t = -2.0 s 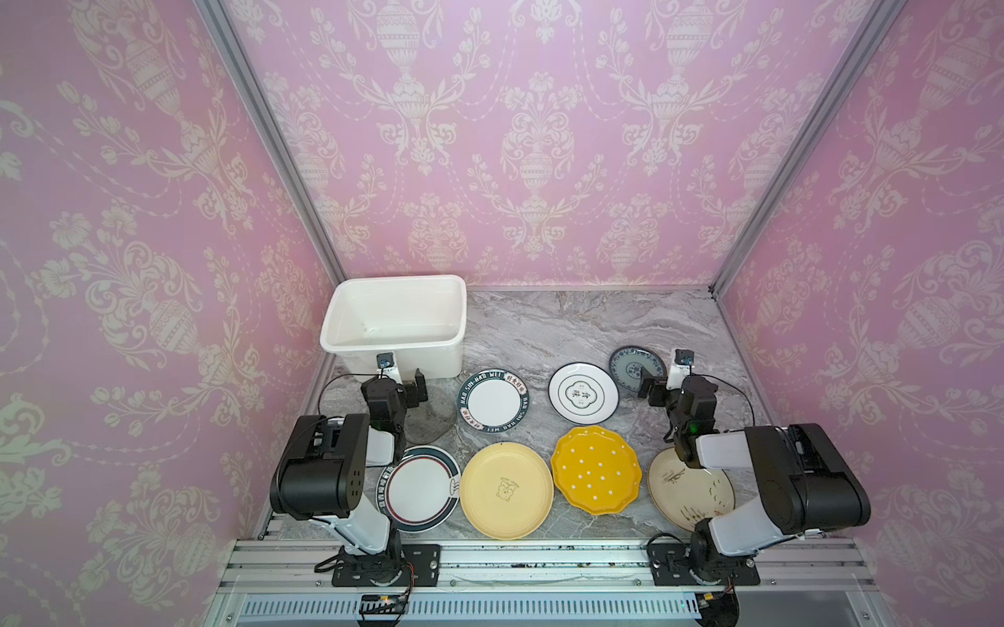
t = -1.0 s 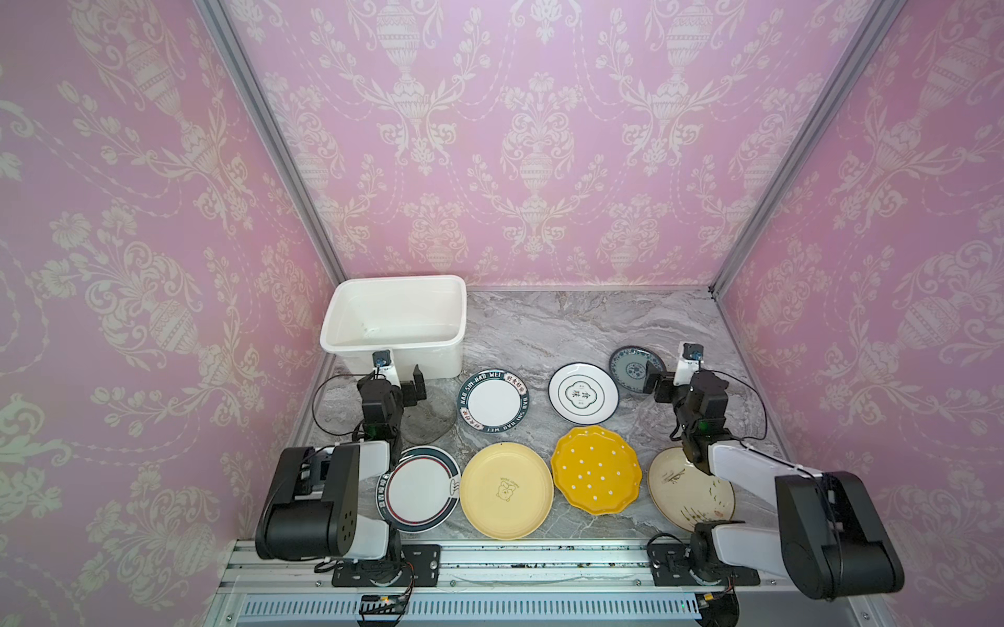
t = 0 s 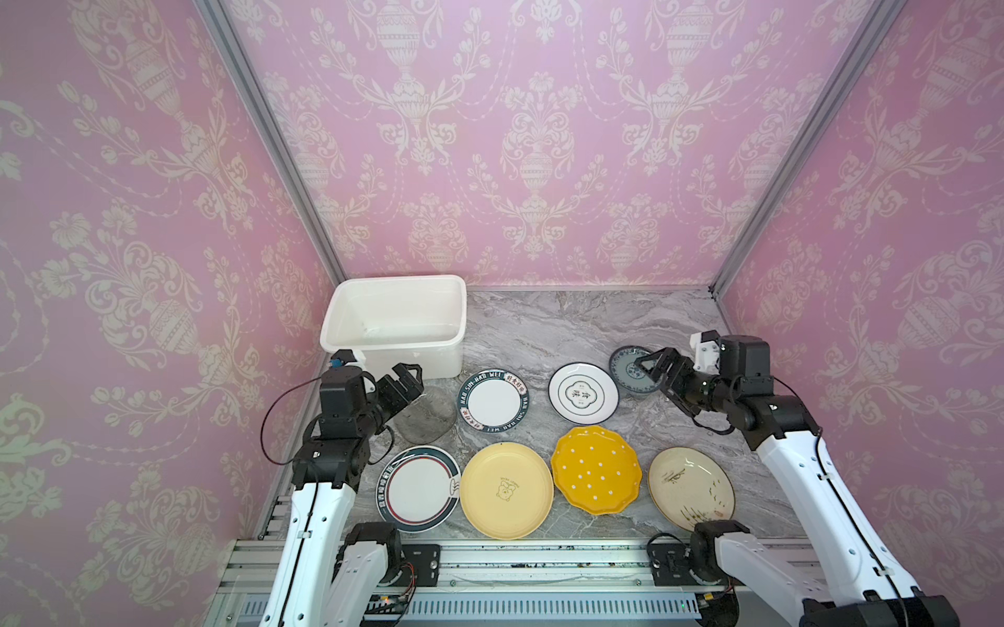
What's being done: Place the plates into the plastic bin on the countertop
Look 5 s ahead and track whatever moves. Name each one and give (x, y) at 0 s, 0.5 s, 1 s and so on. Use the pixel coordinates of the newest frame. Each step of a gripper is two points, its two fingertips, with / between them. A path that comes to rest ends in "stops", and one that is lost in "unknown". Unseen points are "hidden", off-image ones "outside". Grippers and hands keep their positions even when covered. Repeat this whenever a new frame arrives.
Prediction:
robot's left gripper: (391, 393)/(421, 369) (444, 426)/(474, 410) (510, 427)/(544, 425) (538, 439)/(569, 439) (547, 442)/(578, 439) (547, 450)/(582, 445) (555, 451)/(580, 447) (557, 454)/(569, 451) (553, 454)/(564, 453) stops
robot's right gripper: (635, 362)/(659, 387) (603, 418)/(637, 435) (616, 461)/(652, 484) (599, 475)/(634, 501) (601, 475)/(636, 501) (599, 474)/(635, 501) (595, 471)/(628, 498) (605, 463)/(632, 490) (606, 459)/(631, 478) (607, 460)/(627, 473) (618, 461)/(627, 467)

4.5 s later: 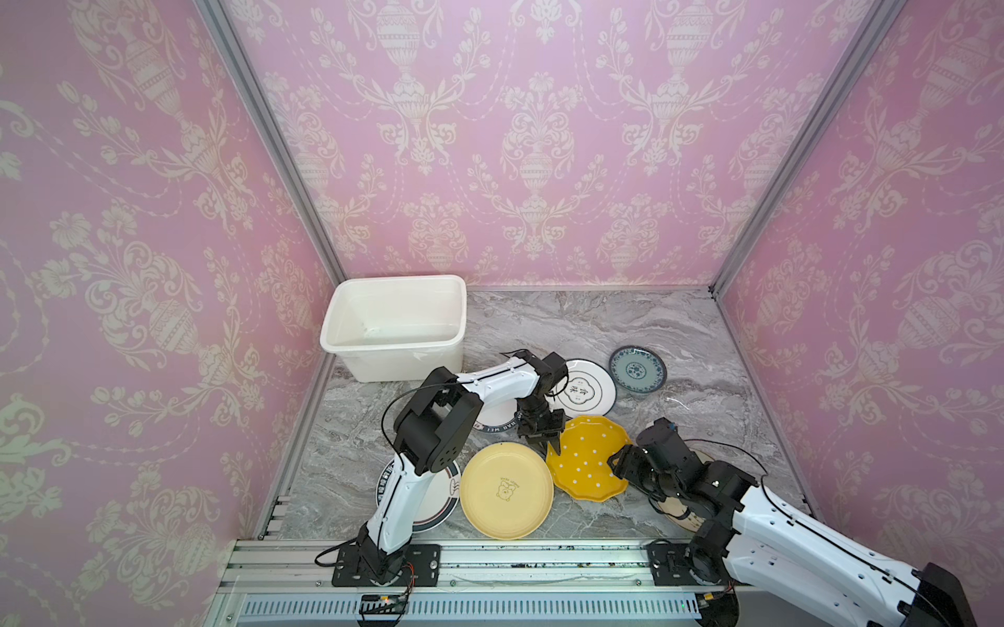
yellow polka-dot plate: (591, 458) (590, 455) (591, 453) (600, 450) (601, 442) (600, 433) (601, 425) (550, 363) (482, 313) (428, 303) (412, 309)
robot's left gripper: (550, 456)/(560, 454) (548, 457)/(559, 456) (550, 458)/(567, 456) (560, 447)/(584, 443) (563, 431)/(583, 426) (566, 424)/(580, 420) (570, 417)/(576, 414) (549, 397)/(555, 393) (439, 306)/(444, 301) (400, 316)/(405, 310) (387, 316)/(392, 310)
robot's right gripper: (607, 460)/(627, 473) (618, 461)/(627, 467) (626, 460)/(630, 463) (640, 458)/(644, 460) (641, 448)/(645, 450) (638, 438)/(641, 440) (641, 433)/(643, 435) (623, 397)/(648, 416) (618, 402)/(643, 418) (610, 408)/(634, 424) (609, 413)/(633, 428)

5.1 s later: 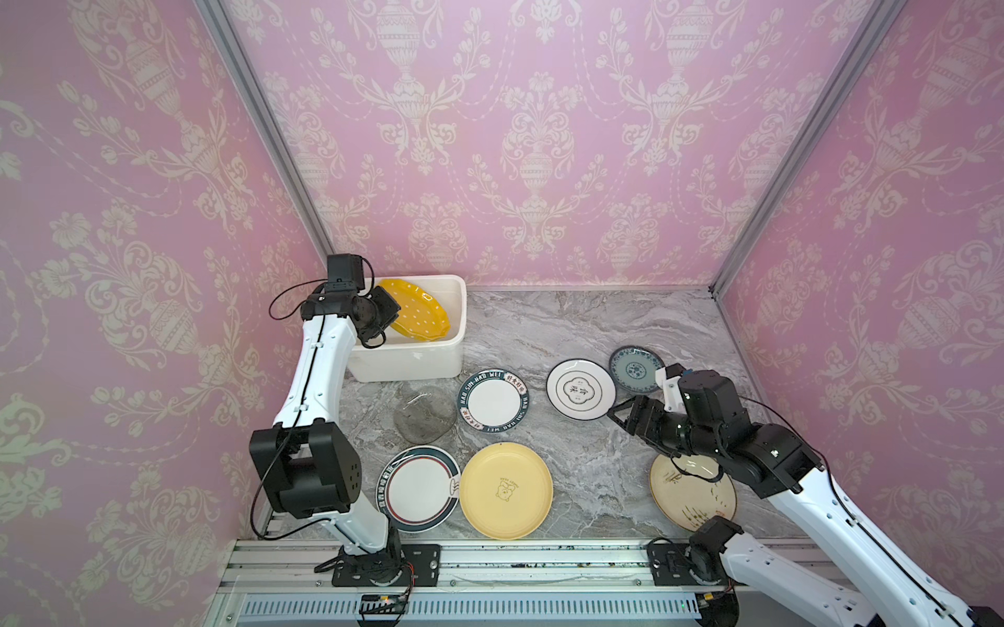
yellow polka-dot plate: (413, 310) (422, 320) (444, 326) (448, 327) (452, 328) (455, 330) (457, 333) stops
white plastic bin: (395, 326) (400, 326) (420, 328) (426, 328) (431, 328) stops
robot's left gripper: (388, 318)/(393, 312) (405, 326)/(411, 321) (430, 329)/(436, 324) (443, 335)/(449, 331) (445, 335)/(451, 331) (442, 337)/(450, 333) (435, 345)/(447, 339) (429, 359)/(450, 349) (424, 360)/(450, 349) (405, 340)/(439, 328) (391, 326)/(431, 319)

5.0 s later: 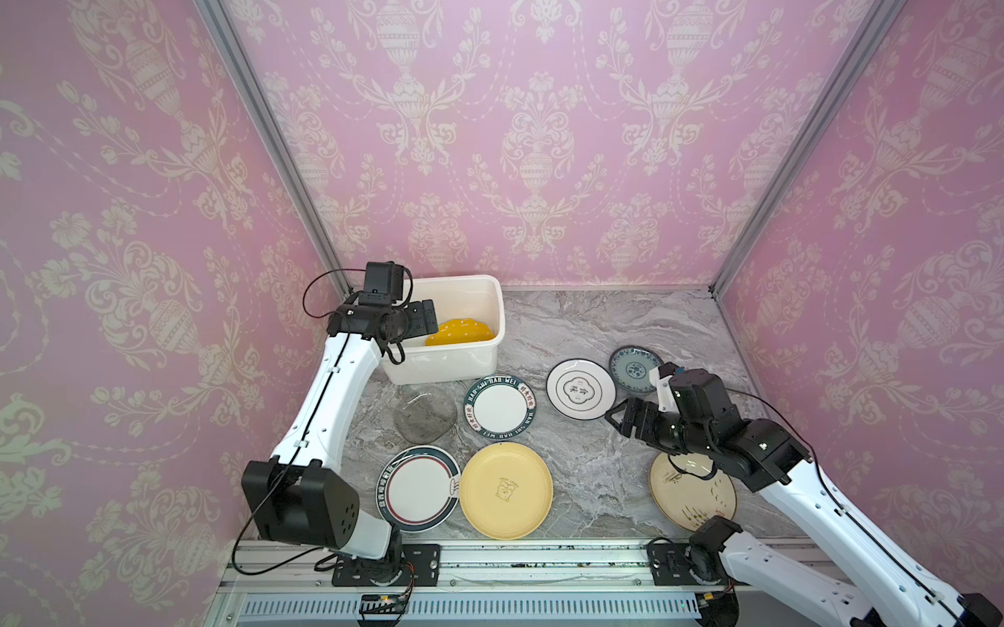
pale yellow plate: (507, 489) (507, 489) (507, 489) (507, 489) (509, 489) (522, 487) (534, 484) (544, 483) stops
robot's left gripper: (391, 326)/(431, 318) (413, 396)/(454, 394) (419, 447)/(460, 441) (388, 421)/(435, 414) (386, 415)/(434, 408) (407, 419)/(451, 415) (440, 437)/(479, 440) (469, 478)/(506, 473) (483, 480)/(520, 468) (484, 497)/(519, 476) (504, 495)/(535, 472)
robot's right gripper: (606, 415)/(635, 428) (581, 425)/(608, 436) (541, 458)/(573, 454) (531, 470)/(560, 457) (532, 476)/(559, 461) (550, 483)/(576, 466) (586, 468)/(615, 458) (578, 471)/(605, 469) (569, 468)/(596, 470) (563, 463)/(590, 470) (559, 462)/(584, 470)

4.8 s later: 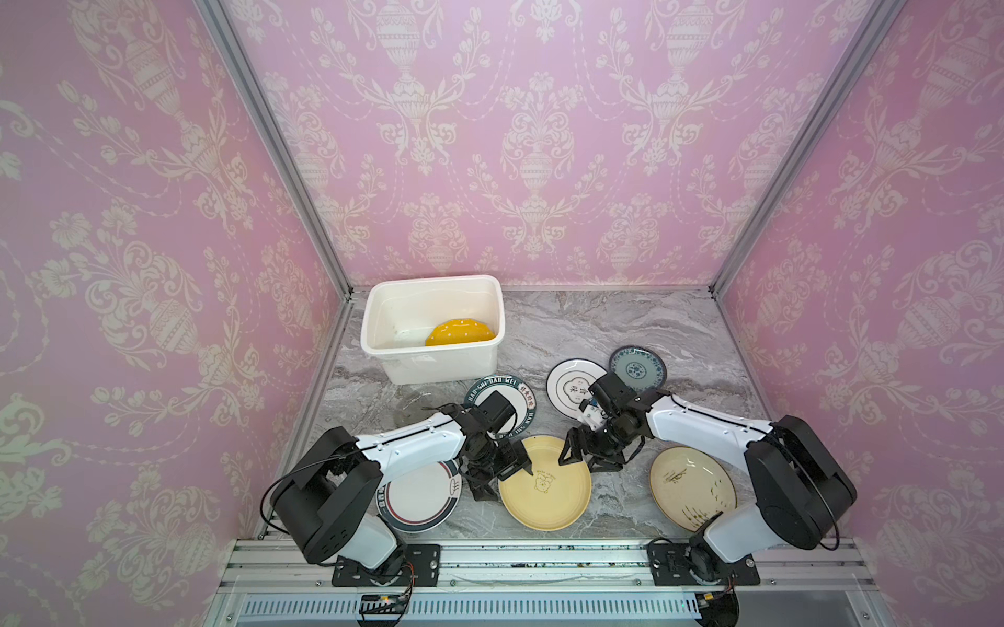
pale yellow plate: (544, 483) (549, 475) (549, 458) (560, 427) (567, 401) (565, 386) (559, 374) (549, 357) (481, 324) (440, 314) (441, 311)
robot's left gripper: (498, 498)/(531, 475) (510, 492)/(536, 470) (519, 489)/(544, 466) (524, 456)/(557, 433) (519, 420)/(548, 408) (541, 404)/(554, 392) (546, 396)/(550, 388) (536, 378)/(539, 374) (460, 331)/(465, 327) (418, 330)/(423, 326) (431, 324)/(435, 321)
robot's right gripper: (560, 463)/(586, 470) (560, 461)/(582, 469) (563, 455)/(571, 458) (578, 433)/(583, 435) (587, 405)/(590, 409) (581, 395)/(584, 399) (575, 388)/(577, 392) (572, 372)/(583, 384) (596, 363)/(611, 374) (591, 388)/(606, 399) (588, 392)/(602, 402)

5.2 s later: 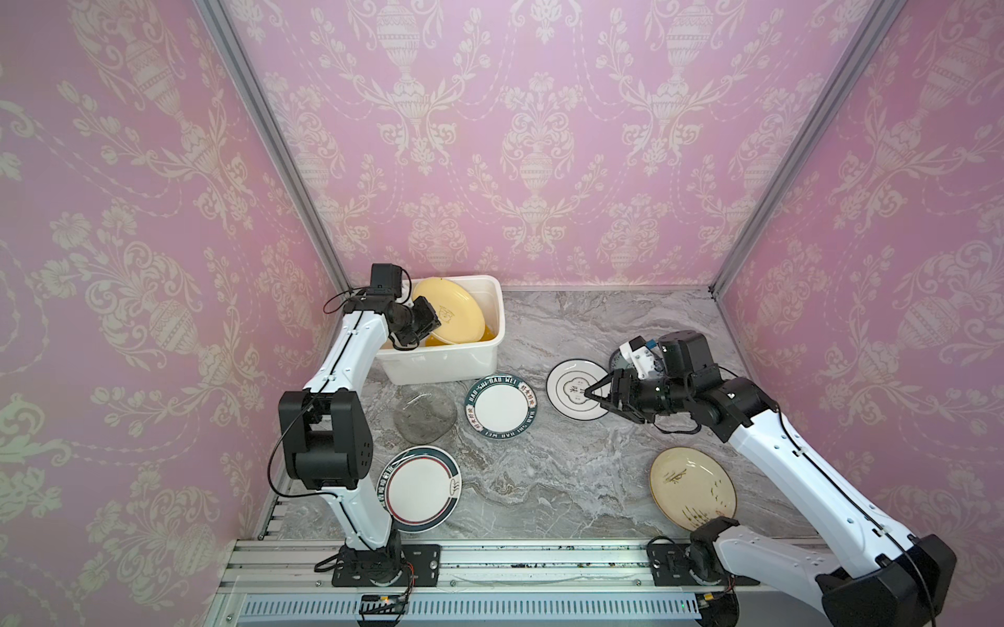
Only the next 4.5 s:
pale yellow plate: (445, 313) (452, 317) (444, 321) (440, 326) (451, 335) stops
robot's left gripper: (435, 327)/(440, 324) (442, 332)/(447, 327) (441, 334)/(449, 329) (436, 339)/(451, 328) (429, 345)/(449, 333) (424, 375)/(450, 361) (414, 368)/(447, 353) (386, 337)/(425, 324) (369, 352)/(412, 334) (383, 418)/(422, 394)
robot's right gripper: (586, 393)/(600, 403) (584, 391)/(598, 402) (584, 391)/(598, 402) (584, 390)/(598, 402) (584, 390)/(598, 402) (583, 390)/(597, 401) (583, 389)/(597, 400) (593, 387)/(612, 399) (560, 410)/(577, 416) (478, 456)/(495, 457)

